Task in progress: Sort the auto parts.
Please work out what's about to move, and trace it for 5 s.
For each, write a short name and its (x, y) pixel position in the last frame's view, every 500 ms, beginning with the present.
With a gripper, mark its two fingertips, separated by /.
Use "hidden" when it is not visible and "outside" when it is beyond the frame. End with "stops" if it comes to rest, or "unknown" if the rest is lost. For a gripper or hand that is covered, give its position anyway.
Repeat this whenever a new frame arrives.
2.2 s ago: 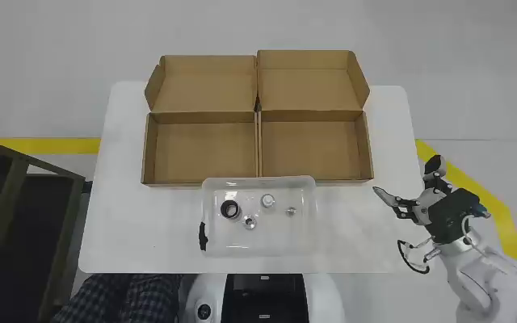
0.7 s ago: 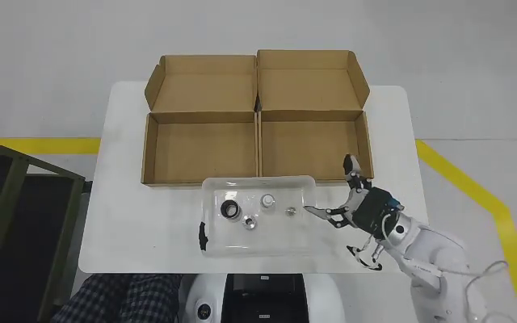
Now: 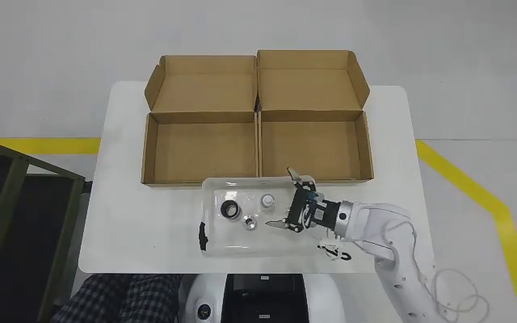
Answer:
white spray bottle: (267, 202) (267, 202) (267, 202) (265, 198) (263, 193) (270, 178) (289, 148) (314, 132) (301, 142) (280, 156) (276, 155)
robot's right gripper: (266, 228)/(284, 172) (262, 234)/(275, 180) (261, 235)/(272, 186) (257, 220)/(263, 196) (256, 212)/(259, 197) (254, 189)/(260, 173) (276, 159)/(284, 140) (307, 144)/(318, 122) (298, 150)/(308, 128) (268, 169)/(275, 150) (270, 158)/(277, 144)

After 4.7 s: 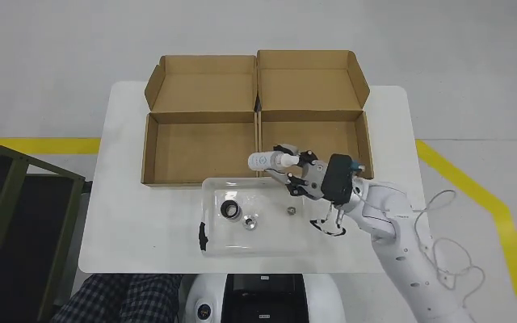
white spray bottle: (272, 161) (278, 151) (281, 143) stops
robot's right gripper: (266, 169)/(272, 153) (274, 153)/(281, 140) (274, 145)/(280, 134) (273, 144)/(279, 134) (270, 151)/(282, 130) (275, 151)/(299, 106) (281, 174)/(303, 117) (291, 213)/(303, 152) (289, 236)/(290, 180) (292, 240)/(289, 189) (291, 229)/(290, 191)

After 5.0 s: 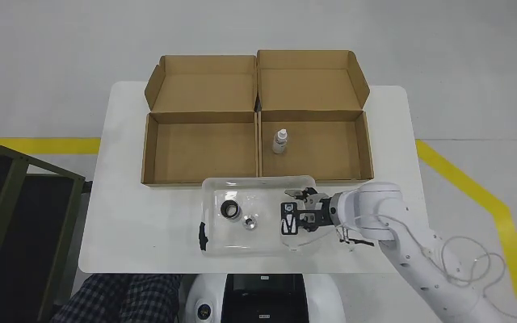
small yellowish bottle with silver cap: hidden (292, 212) (293, 212) (291, 209) (283, 204) (273, 177) (270, 151) (284, 131) (293, 122) (292, 122) (278, 138)
robot's right gripper: (291, 229)/(290, 191) (291, 226)/(289, 194) (293, 222)/(290, 194) (290, 212)/(290, 208) (280, 207)/(280, 203) (268, 175)/(269, 171) (263, 162)/(265, 156) (287, 132)/(290, 127) (294, 126)/(297, 120) (292, 127)/(296, 121) (278, 143)/(280, 138)

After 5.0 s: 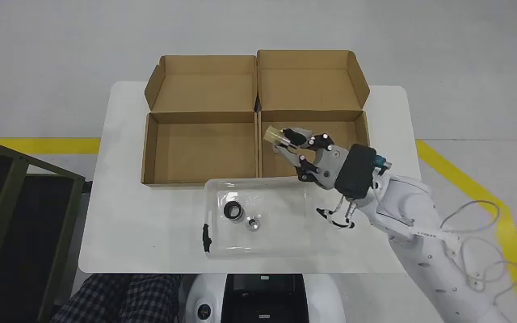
small yellowish bottle with silver cap: (278, 138) (294, 147) (306, 148) (311, 149) (306, 148) (298, 148) (298, 155) (302, 167) (302, 174) stops
robot's right gripper: (278, 143)/(280, 138) (291, 150)/(294, 147) (310, 147)/(312, 143) (308, 151)/(309, 148) (302, 149)/(304, 146) (297, 150)/(298, 147) (292, 152)/(296, 137) (298, 143)/(304, 125) (299, 154)/(307, 129) (273, 205)/(278, 177) (258, 226)/(261, 199)

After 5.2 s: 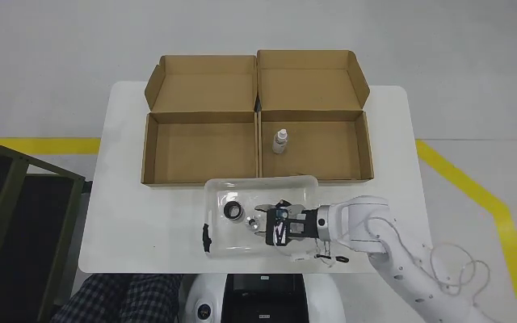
silver metal bushing: (253, 223) (253, 223) (253, 223) (253, 223) (253, 221) (254, 215) (256, 201) (256, 177) (260, 156) (263, 148) (262, 149)
robot's right gripper: (256, 236)/(257, 209) (257, 237)/(258, 210) (253, 239)/(254, 209) (251, 237)/(252, 211) (248, 231)/(249, 216) (251, 226)/(251, 210) (251, 211)/(254, 193) (249, 188)/(253, 167) (250, 169)/(256, 146) (253, 161)/(261, 137) (252, 162)/(259, 138)

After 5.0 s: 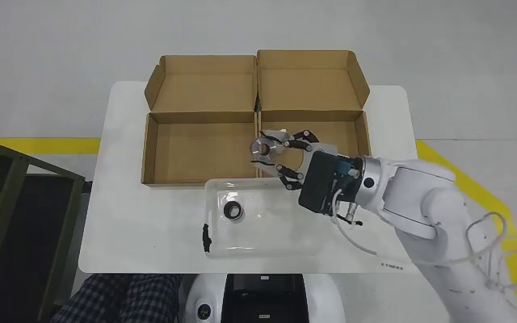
silver metal bushing: (262, 149) (246, 162) (238, 160) (237, 153) (239, 155) (241, 158) stops
robot's right gripper: (252, 162)/(259, 138) (239, 173)/(243, 153) (232, 171)/(236, 154) (232, 162)/(236, 147) (237, 162)/(241, 148) (239, 163)/(242, 149) (236, 165)/(241, 143) (229, 168)/(234, 143) (225, 206)/(227, 177) (227, 226)/(228, 196) (233, 234)/(235, 191)

